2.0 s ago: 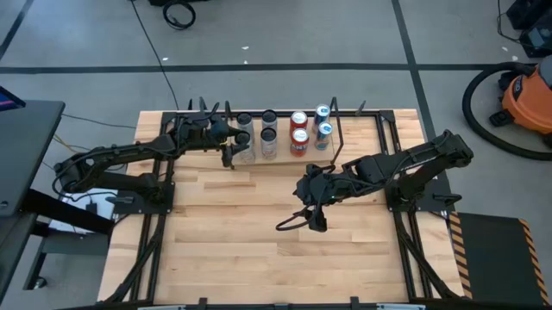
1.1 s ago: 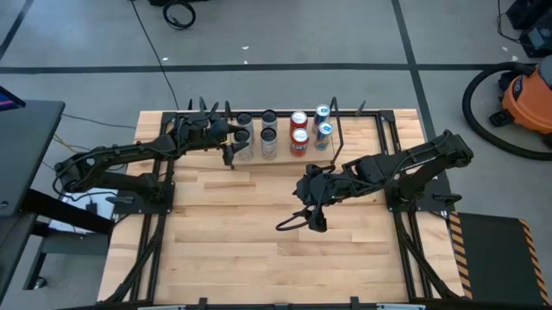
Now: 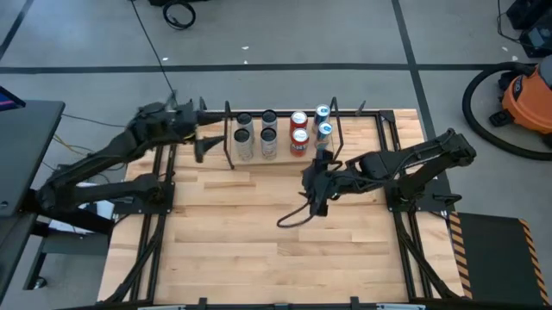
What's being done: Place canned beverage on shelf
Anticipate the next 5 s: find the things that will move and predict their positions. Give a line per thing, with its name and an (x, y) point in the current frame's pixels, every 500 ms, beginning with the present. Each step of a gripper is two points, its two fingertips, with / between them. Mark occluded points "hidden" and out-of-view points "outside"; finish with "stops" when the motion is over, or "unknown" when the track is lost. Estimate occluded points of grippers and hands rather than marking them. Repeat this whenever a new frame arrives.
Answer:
robot's left gripper: (225, 119)/(230, 136) (186, 126)/(191, 143) (186, 138)/(192, 154) (200, 141)/(205, 157) (208, 145)/(213, 160) (208, 145)/(213, 160) (209, 145)/(214, 161) (209, 146)/(215, 161) (209, 144)/(213, 158) (214, 155)/(215, 170) (217, 179)/(212, 196)
robot's right gripper: (298, 193)/(301, 173) (322, 165)/(326, 144) (336, 175)/(337, 155) (330, 192)/(330, 173) (334, 204)/(331, 187) (335, 206)/(332, 189) (336, 209)/(333, 193) (337, 209)/(334, 194) (336, 209)/(334, 194) (340, 202)/(336, 187) (340, 183)/(339, 168)

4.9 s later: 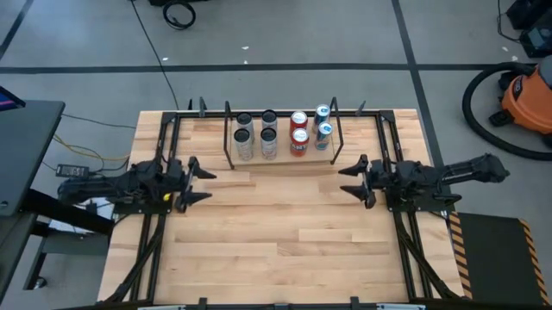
robot's right gripper: (340, 187)/(338, 172) (345, 175)/(344, 161) (350, 172)/(348, 158) (349, 166)/(349, 153) stops

